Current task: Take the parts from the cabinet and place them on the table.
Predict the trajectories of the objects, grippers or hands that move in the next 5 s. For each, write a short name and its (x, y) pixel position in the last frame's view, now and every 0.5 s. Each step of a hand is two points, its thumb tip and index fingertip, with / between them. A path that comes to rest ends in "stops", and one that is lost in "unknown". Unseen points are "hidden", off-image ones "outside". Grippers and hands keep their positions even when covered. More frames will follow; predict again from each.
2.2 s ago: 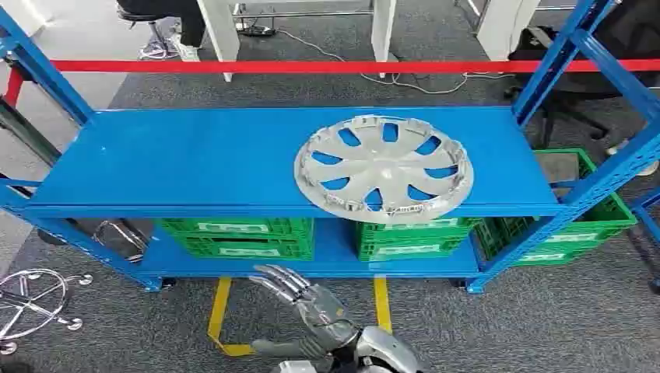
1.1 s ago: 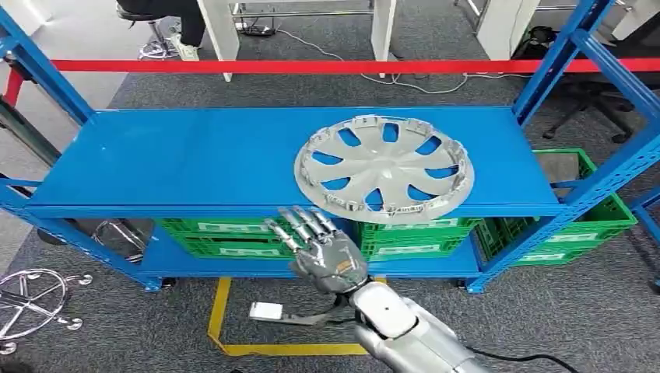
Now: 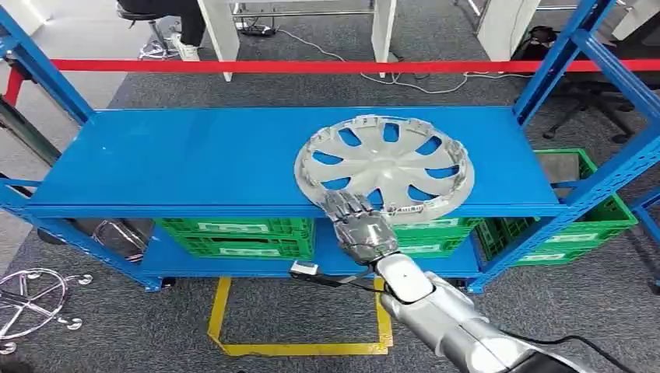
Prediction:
gray plastic hubcap: (384, 169) (384, 169) (384, 169) (384, 170) (384, 171) (384, 172) (325, 154) (259, 137) (211, 130) (202, 126) (212, 121)
right robot hand: (338, 233)/(318, 203) (350, 223)/(326, 199) (360, 216)/(343, 196) (363, 213)/(348, 197) (365, 212)/(350, 201) (367, 211)/(353, 204) (334, 210)/(311, 196) (299, 215)/(268, 197) (280, 232)/(247, 219) (280, 240)/(246, 227) (287, 236)/(253, 222)

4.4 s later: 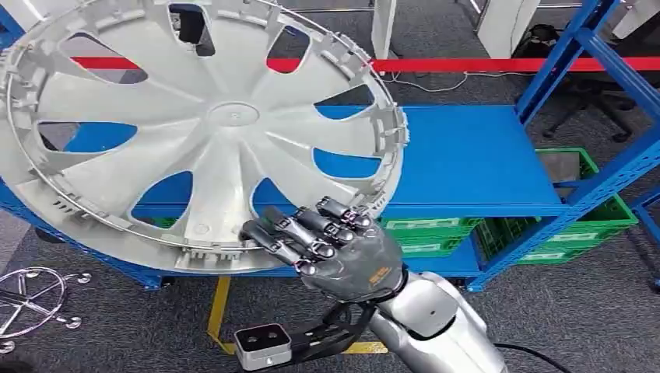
gray plastic hubcap: (200, 127) (210, 122) (219, 116) (229, 111) (241, 112) (253, 113) (283, 112) (371, 106) (449, 103) (527, 99) (573, 96)
right robot hand: (278, 241)/(244, 228) (285, 237)/(252, 223) (292, 233)/(259, 217) (299, 229)/(266, 212) (311, 229)/(278, 213) (322, 230)/(290, 214) (344, 230)/(312, 213) (405, 222)/(374, 205) (462, 222)/(433, 201) (518, 222)/(492, 197) (551, 220)/(527, 194)

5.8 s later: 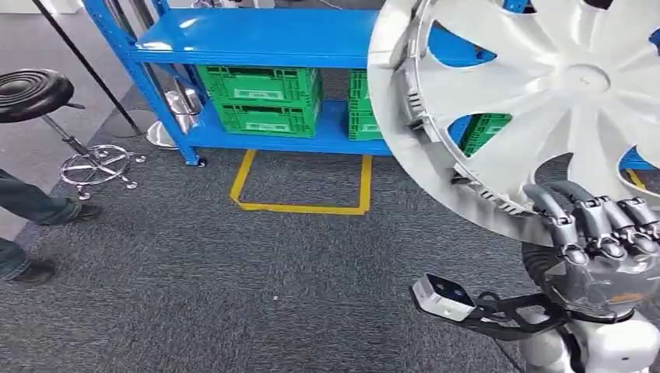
gray plastic hubcap: (573, 92) (576, 92) (580, 91) (583, 92) (585, 93) (580, 92) (576, 93) (571, 95) (566, 97) (556, 96) (557, 97)
robot's right hand: (529, 250) (530, 247) (530, 247) (529, 246) (530, 244) (527, 242) (522, 243) (519, 243) (517, 243) (514, 244) (511, 244)

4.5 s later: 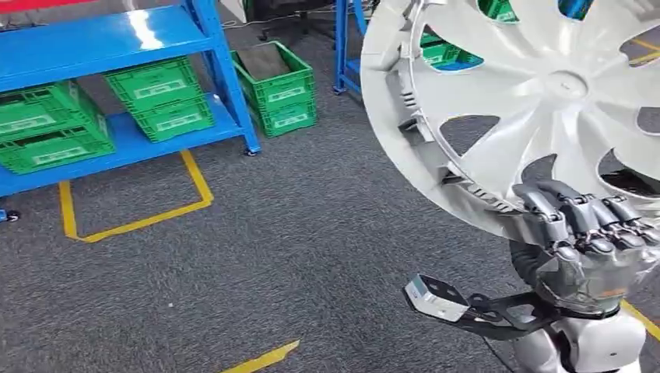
gray plastic hubcap: (556, 96) (557, 97) (556, 98) (556, 98) (550, 98) (546, 100) (537, 103) (532, 106) (541, 107) stops
right robot hand: (539, 215)/(514, 188) (540, 217)/(515, 191) (540, 218)/(515, 191) (540, 218)/(515, 191) (536, 217)/(509, 191) (535, 219)/(508, 193) (530, 221)/(503, 194) (529, 224)/(501, 197) (533, 223)/(505, 196) stops

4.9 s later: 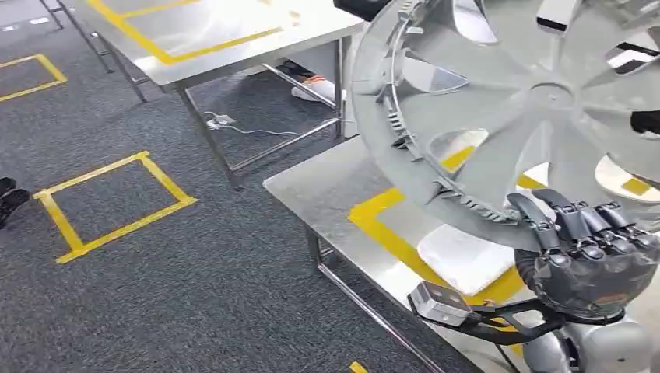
gray plastic hubcap: (544, 107) (539, 109) (543, 109) (546, 117) (553, 130) (561, 161) (547, 175) (526, 188) (477, 200) (425, 211) (420, 214)
right robot hand: (535, 223)/(508, 196) (532, 223)/(503, 196) (532, 223)/(503, 196) (536, 224)/(509, 199) (542, 225)/(517, 201) (547, 229)/(525, 208) (538, 241)/(513, 220) (520, 249)/(494, 229) (483, 260)/(455, 241) (442, 270)/(414, 252) (439, 270)/(409, 250)

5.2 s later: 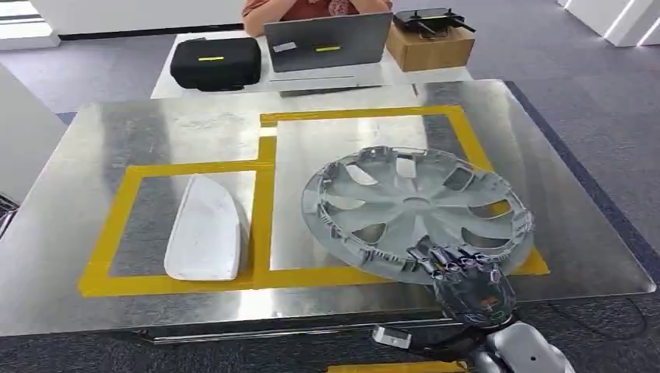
gray plastic hubcap: (418, 215) (400, 226) (382, 236) (366, 239) (353, 211) (338, 186) (347, 158) (338, 142) (341, 122) (340, 103) (335, 86)
right robot hand: (438, 270)/(407, 249) (418, 283)/(405, 245) (399, 296)/(402, 241) (383, 305)/(402, 237) (384, 300)/(409, 234) (382, 298)/(410, 233) (480, 340)/(502, 284) outside outside outside outside

